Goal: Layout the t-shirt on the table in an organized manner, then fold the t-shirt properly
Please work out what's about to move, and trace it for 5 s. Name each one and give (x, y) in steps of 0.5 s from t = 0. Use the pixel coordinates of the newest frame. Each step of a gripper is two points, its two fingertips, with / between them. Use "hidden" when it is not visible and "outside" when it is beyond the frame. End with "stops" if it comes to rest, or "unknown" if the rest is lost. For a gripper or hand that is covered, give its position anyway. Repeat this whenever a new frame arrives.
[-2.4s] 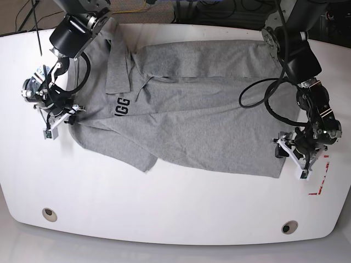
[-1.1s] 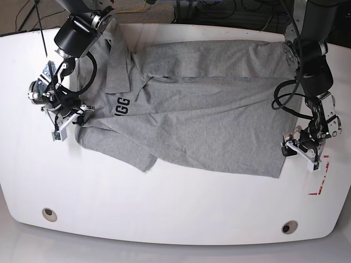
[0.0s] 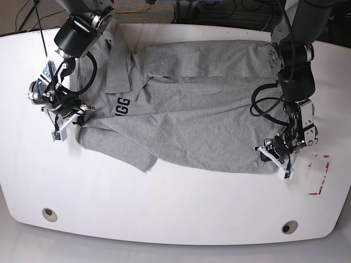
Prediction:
grey t-shirt: (184, 105) (184, 105) (183, 115) (179, 159) (175, 228) (184, 245) (192, 226) (193, 202) (180, 165) (177, 160) (177, 184)
robot's left gripper: (265, 160)/(264, 160) (269, 163)/(268, 163) (277, 185)/(276, 185) (293, 230)/(292, 230) outside outside outside (321, 242)/(321, 242) (313, 184)/(312, 184) (310, 179)/(310, 179) (316, 257)/(315, 257)
robot's right gripper: (80, 123)/(80, 123) (72, 131)/(71, 131) (61, 141)/(60, 141) (52, 187)/(51, 187) outside outside (6, 255)/(5, 255) (36, 179)/(35, 179) (48, 135)/(47, 135) (47, 136)/(47, 136) (35, 211)/(34, 211)

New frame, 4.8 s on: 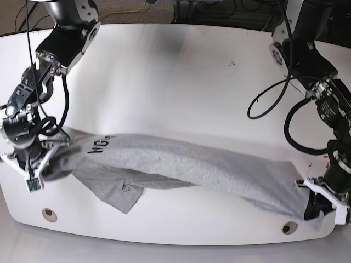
grey t-shirt: (178, 170) (176, 205) (173, 239) (174, 222) (175, 194) (175, 169) (176, 155) (176, 142) (177, 138) (176, 135) (176, 131)
robot's left gripper: (311, 226)/(310, 226) outside outside outside outside (308, 210)/(308, 210) (315, 151)/(314, 151) (316, 124)/(315, 124) (319, 115)/(318, 115) (319, 111)/(318, 111) (327, 108)/(312, 107)
robot's right gripper: (42, 177)/(41, 177) (23, 260)/(22, 260) outside outside (29, 190)/(27, 191) (43, 139)/(42, 139) (46, 118)/(45, 118) (59, 100)/(58, 100) (62, 91)/(61, 91) (63, 84)/(62, 85) (69, 77)/(54, 81)

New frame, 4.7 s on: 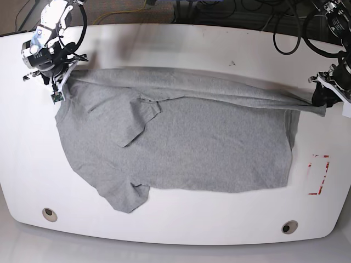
robot's left gripper: (324, 110)/(316, 110) (328, 108)/(312, 107) (334, 116)/(317, 114) (335, 118)/(315, 116) (332, 132)/(313, 130) (323, 130)/(317, 130) (313, 129)/(308, 128) (316, 128)/(310, 128) (329, 126)/(317, 126) (328, 123)/(316, 123) (323, 110)/(312, 111)
robot's right gripper: (63, 81)/(62, 81) (75, 74)/(48, 82) (69, 75)/(38, 81) (68, 77)/(38, 83) (72, 85)/(41, 91) (67, 96)/(60, 97) (76, 89)/(65, 90) (75, 76)/(57, 78) (84, 72)/(67, 72) (83, 76)/(77, 76) (82, 76)/(78, 76)

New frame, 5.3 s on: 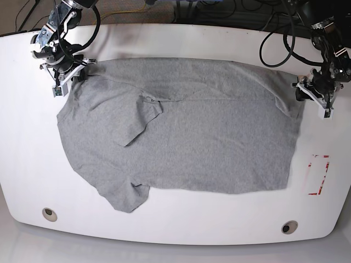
grey t-shirt: (176, 128) (176, 128) (177, 128) (175, 118) (174, 102) stops
robot's left gripper: (311, 103)/(300, 103) (310, 100)/(299, 101) (301, 95)/(299, 95) (295, 76)/(294, 76) (295, 63)/(294, 62) (298, 65)/(291, 63) (312, 81)/(296, 78) (325, 106)/(308, 102) (331, 152)/(313, 151) (328, 164)/(312, 165) (326, 166)/(311, 167)
robot's right gripper: (82, 76)/(78, 76) (82, 76)/(78, 76) (81, 76)/(78, 76) (76, 65)/(73, 66) (74, 50)/(71, 51) (77, 48)/(64, 49) (74, 59)/(47, 60) (66, 82)/(40, 83) (70, 122)/(45, 124) (76, 152)/(55, 151) (81, 155)/(63, 150)

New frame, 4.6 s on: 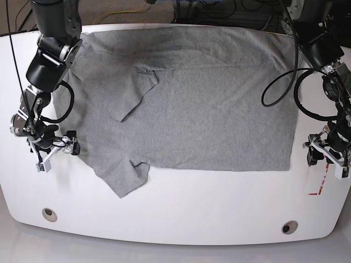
grey t-shirt: (174, 102) (174, 102) (174, 102) (174, 102) (174, 102) (174, 102) (174, 102) (174, 102) (175, 102) (177, 103) (179, 96)
robot's left gripper: (327, 165)/(311, 166) (326, 166)/(311, 168) (329, 163)/(313, 165) (314, 156)/(299, 156) (304, 155)/(291, 158) (299, 160)/(285, 163) (286, 163)/(274, 166) (281, 164)/(279, 164) (288, 173)/(287, 173) (290, 174)/(289, 174) (296, 161)/(296, 161)
robot's right gripper: (77, 154)/(56, 152) (82, 155)/(63, 150) (93, 159)/(76, 155) (88, 154)/(86, 154) (88, 154)/(86, 154) (88, 154)/(86, 154) (88, 154)/(86, 154) (88, 154)/(86, 154) (81, 158)/(81, 158) (76, 158)/(75, 158) (74, 148)/(73, 148)

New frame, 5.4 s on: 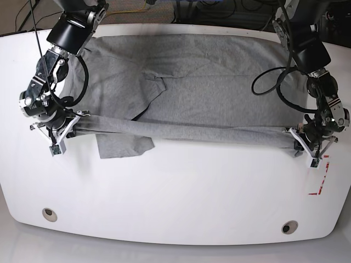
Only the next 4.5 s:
grey t-shirt: (182, 91) (183, 85) (184, 82) stops
robot's left gripper: (298, 150)/(297, 149) (298, 132)/(297, 132) (296, 119)/(296, 119) (302, 116)/(292, 113) (314, 127)/(299, 122) (318, 140)/(303, 135) (318, 143)/(303, 137) (319, 142)/(303, 137) (318, 142)/(303, 137) (317, 140)/(302, 134)
robot's right gripper: (73, 134)/(72, 134) (77, 117)/(76, 117) (80, 110)/(79, 110) (85, 107)/(63, 111) (84, 126)/(61, 129) (105, 144)/(85, 145) (110, 144)/(91, 143) (128, 142)/(109, 142) (119, 136)/(118, 137) (110, 129)/(109, 129)

